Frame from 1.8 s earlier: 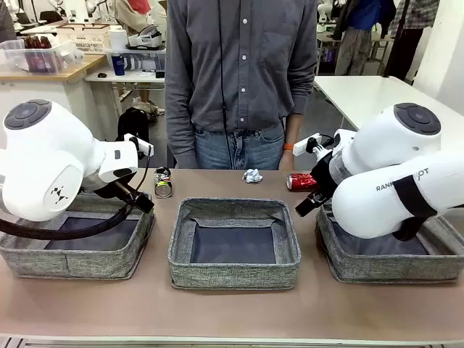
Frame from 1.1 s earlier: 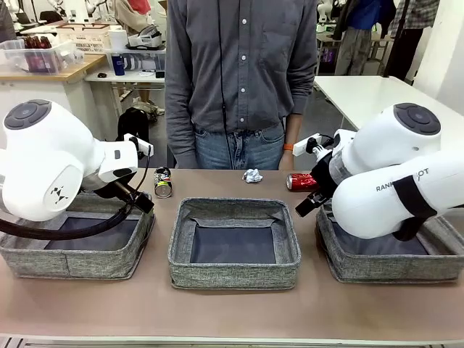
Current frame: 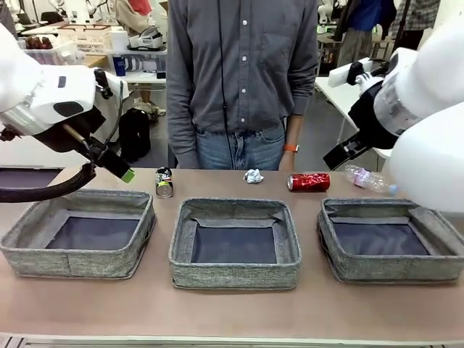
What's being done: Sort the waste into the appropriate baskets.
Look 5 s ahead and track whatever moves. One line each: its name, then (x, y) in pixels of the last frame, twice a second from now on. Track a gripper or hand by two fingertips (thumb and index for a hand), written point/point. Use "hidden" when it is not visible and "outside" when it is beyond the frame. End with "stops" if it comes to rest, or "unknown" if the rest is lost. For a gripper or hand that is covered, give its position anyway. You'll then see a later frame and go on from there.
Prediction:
hand on the left: outside outside outside outside (182, 164)/(172, 172) (156, 147)/(132, 156) (145, 140)/(116, 150) (145, 140)/(116, 152) stops
robot's left gripper: (127, 177)/(101, 158) (132, 184)/(111, 170) (115, 151)/(122, 162) (111, 139)/(119, 160) (107, 141)/(116, 162) (107, 140)/(116, 161) (107, 140)/(116, 161) (107, 140)/(116, 161) (67, 159)/(81, 151) (52, 154)/(60, 135) (57, 153)/(69, 138)
robot's right gripper: (363, 147)/(329, 164) (360, 167)/(326, 175) (366, 180)/(347, 153) (368, 162)/(360, 123) (363, 175)/(353, 136) stops

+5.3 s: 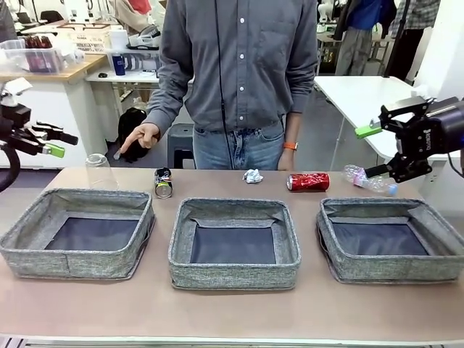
clear plastic cup: (102, 175) (102, 175) (102, 175) (103, 175) (107, 174) (110, 174) (111, 174) (113, 174) (106, 160) (97, 143) (85, 132)
hand on the left: (146, 142)/(120, 152) (147, 142)/(121, 153) (147, 143)/(122, 153) (147, 143)/(123, 153) (148, 144)/(124, 155) (148, 144)/(125, 156) (148, 145)/(125, 156) (147, 145)/(125, 157) (152, 147)/(137, 158) (159, 150)/(153, 160) (164, 152)/(166, 161)
hand on the right: (278, 176)/(281, 186) (277, 176)/(281, 185) (277, 176)/(281, 185) (277, 175)/(281, 185) (277, 176)/(281, 185) (277, 176)/(281, 186) (277, 176)/(280, 186) (276, 176)/(280, 186) (273, 176)/(276, 185) (268, 176)/(272, 185) (264, 175)/(268, 185)
robot's left gripper: (62, 155)/(75, 143) (62, 169)/(75, 156) (69, 176)/(77, 163) (87, 171)/(90, 158) (94, 176)/(98, 163) (107, 180)/(111, 167) (111, 180)/(115, 168) (115, 177)/(117, 172) (116, 175)/(117, 173) (114, 168)/(114, 167) (88, 125)/(88, 125)

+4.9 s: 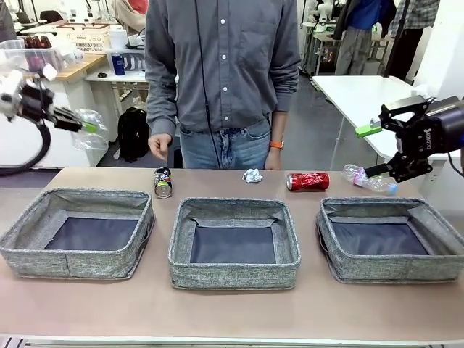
clear plastic cup: (90, 130) (64, 139) (59, 148) (64, 146) (91, 131) (158, 115) (210, 104) (217, 98) (211, 82) (216, 72) (219, 79)
hand on the right: (265, 175)/(268, 185) (262, 174)/(265, 183) (262, 176)/(266, 186) (266, 175)/(270, 184) (275, 178)/(278, 188) (282, 182)/(285, 191) (278, 183)/(280, 192) (273, 184)/(276, 193) stops
robot's left gripper: (94, 131)/(94, 131) (76, 139)/(76, 139) (69, 155)/(69, 155) (75, 152)/(75, 153) (99, 137)/(98, 137) (191, 111)/(189, 112) (233, 104)/(231, 104) (220, 98)/(218, 98) (217, 91)/(216, 92) (226, 85)/(224, 86) (226, 88)/(224, 88)

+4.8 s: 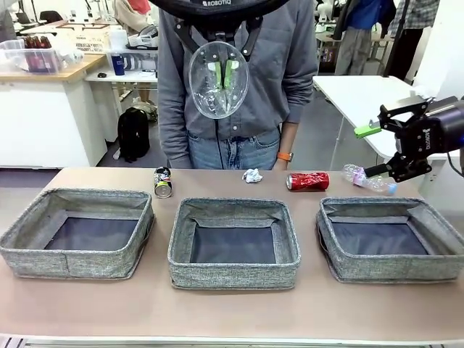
clear plastic cup: (219, 80) (218, 79) (218, 79) (218, 79) (218, 79) (225, 80) (307, 149) (374, 182) (413, 204) (407, 208) (404, 210)
hand on the right: (272, 184)/(275, 194) (272, 184)/(275, 194) (273, 161)/(276, 167) (297, 159)/(310, 170) (321, 156)/(344, 173) (336, 155)/(367, 175) (336, 155)/(366, 174) (333, 157)/(363, 176) (332, 158)/(362, 178) (335, 160)/(362, 179) (339, 162)/(362, 179)
robot's left gripper: (227, 88)/(225, 89) (226, 88)/(224, 88) (226, 88)/(224, 88) (226, 88)/(224, 88) (226, 88)/(224, 88) (236, 89)/(235, 90) (315, 148)/(314, 148) (378, 196)/(376, 196) (412, 191)/(410, 192) (404, 198)/(403, 199) (417, 188)/(383, 200)
robot's right gripper: (366, 174)/(355, 135) (366, 174)/(355, 135) (366, 174)/(355, 135) (366, 174)/(355, 135) (366, 174)/(355, 135) (373, 176)/(363, 138) outside outside outside stops

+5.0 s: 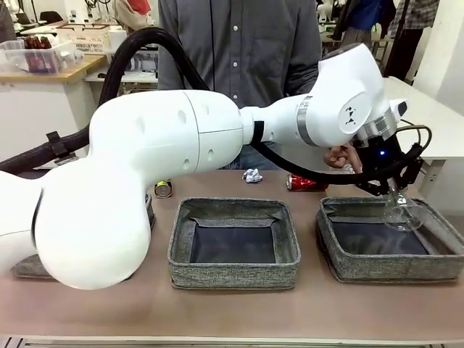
clear plastic cup: (404, 210) (397, 219) (390, 228) stops
hand on the right: (339, 162)/(362, 179) (335, 160)/(358, 177) (331, 158)/(355, 174) (279, 145)/(279, 147) (262, 170)/(264, 176) (258, 177)/(262, 186) (261, 178)/(264, 187) (267, 179)/(270, 189) (269, 181)/(273, 190) (268, 181)/(272, 190) (274, 163)/(273, 169)
robot's left gripper: (417, 188)/(383, 200) (417, 185)/(378, 198) (412, 180)/(372, 195) (370, 166)/(328, 176) (299, 134)/(260, 151) (224, 108)/(198, 143) (130, 97)/(124, 141) (105, 114)/(106, 157) (109, 110)/(109, 153) stops
robot's right gripper: outside outside outside outside (437, 186)/(434, 144) (345, 172)/(340, 127) (297, 150)/(294, 104) (299, 142)/(298, 95) stops

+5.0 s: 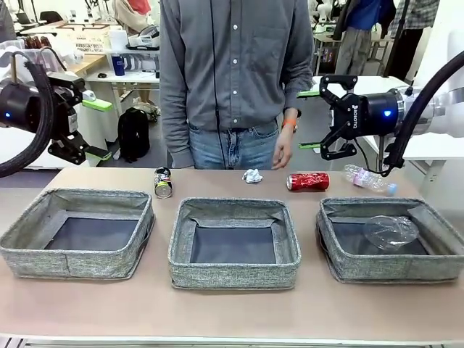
hand on the right: (274, 163)/(273, 169) (279, 153)/(289, 166) (284, 144)/(304, 162) (284, 143)/(305, 162) (284, 143)/(305, 162) (284, 143)/(305, 162) (285, 142)/(306, 162) (284, 143)/(305, 162) (282, 143)/(303, 162) stops
robot's right gripper: (298, 143)/(296, 97) (298, 143)/(296, 97) (298, 143)/(296, 97) (318, 187)/(296, 156) (349, 179)/(332, 183) (329, 123)/(305, 132) (331, 134)/(310, 147) (324, 164)/(320, 179) (327, 165)/(323, 182) (327, 169)/(322, 186) (316, 173)/(314, 190)

